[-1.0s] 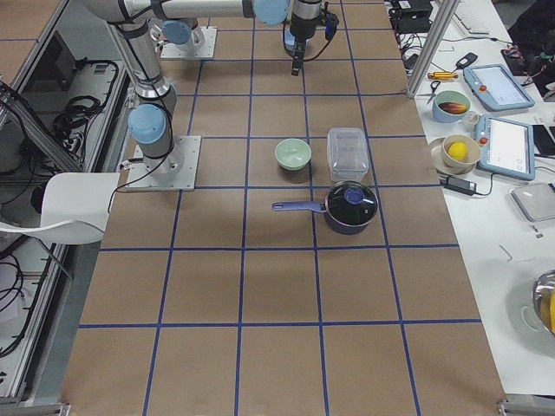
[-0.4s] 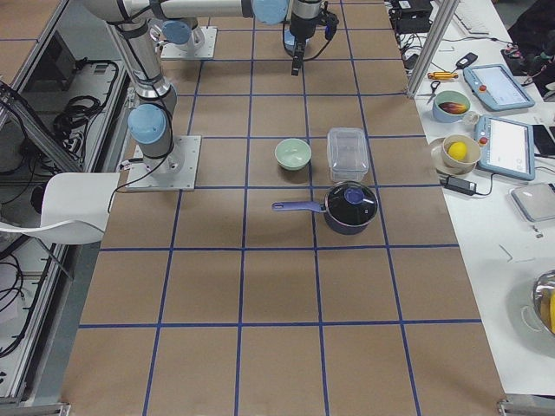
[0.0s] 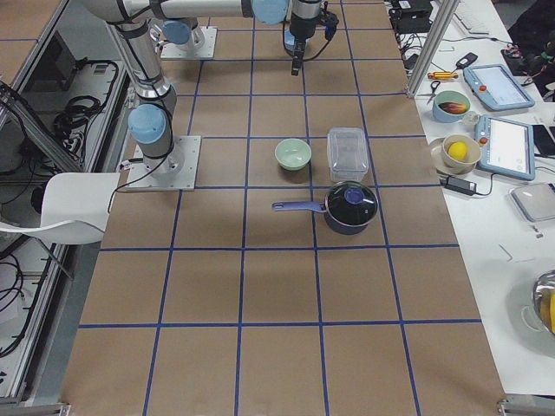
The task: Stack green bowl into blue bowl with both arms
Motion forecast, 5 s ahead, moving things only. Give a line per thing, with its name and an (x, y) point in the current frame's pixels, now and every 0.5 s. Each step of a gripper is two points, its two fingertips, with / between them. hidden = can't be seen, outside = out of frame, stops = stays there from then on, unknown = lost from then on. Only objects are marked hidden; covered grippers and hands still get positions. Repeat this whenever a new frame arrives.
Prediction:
green bowl: (293, 153) (293, 153) (293, 153) (293, 153) (293, 153) (297, 149) (302, 142) (307, 119) (311, 97) (314, 80) (312, 78)
blue bowl: (296, 41) (296, 41) (296, 41) (297, 41) (305, 43) (307, 62) (308, 80) (309, 83) (309, 87) stops
left gripper: (295, 75)/(295, 72) (298, 108)/(298, 103) (301, 140)/(301, 135) (303, 170)/(303, 164) (295, 171)/(295, 167) (299, 167)/(299, 164) (303, 159)/(303, 156) (309, 136)/(309, 132) (315, 112)/(315, 108) (319, 94)/(318, 90) (314, 91)/(314, 87)
right gripper: (294, 49)/(294, 45) (294, 49)/(294, 45) (294, 49)/(294, 46) (295, 50)/(295, 46) (306, 53)/(306, 49) (309, 71)/(309, 68) (311, 83)/(311, 79) (312, 58)/(312, 54) (313, 32)/(313, 29) (313, 14)/(313, 10) outside

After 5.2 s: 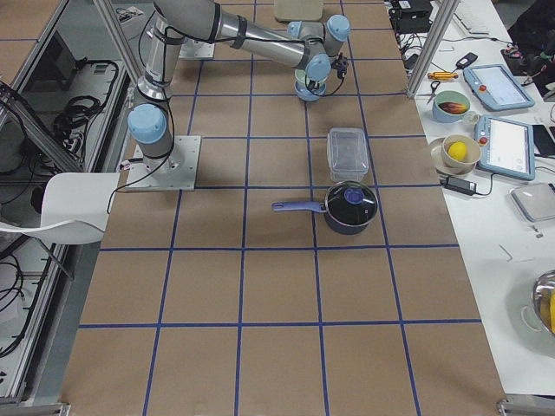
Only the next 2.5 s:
left gripper: (312, 89)/(312, 86) (311, 85)/(311, 81) (309, 81)/(309, 77) (306, 77)/(306, 73) (300, 75)/(300, 71) (294, 73)/(294, 69)

